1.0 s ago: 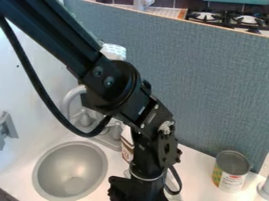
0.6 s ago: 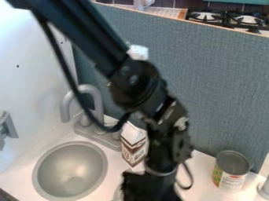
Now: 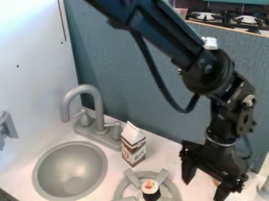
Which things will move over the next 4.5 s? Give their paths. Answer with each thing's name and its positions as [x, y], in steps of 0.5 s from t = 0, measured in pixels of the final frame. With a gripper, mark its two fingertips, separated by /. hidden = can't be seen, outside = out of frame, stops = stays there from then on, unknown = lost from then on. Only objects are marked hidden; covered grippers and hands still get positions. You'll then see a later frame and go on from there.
tin can with colorful label: [230, 172] [230, 172] [230, 172] [229, 172] [222, 171] [216, 170] [204, 170] [193, 170] stops
black robot gripper: [186, 183]/[217, 199] [196, 179]/[225, 196] [206, 175]/[233, 192] [214, 171]/[239, 189] [210, 168]/[234, 187] [205, 166]/[230, 186] [195, 165]/[218, 185] [186, 164]/[208, 185] [185, 161]/[210, 181] [171, 186]/[200, 199]

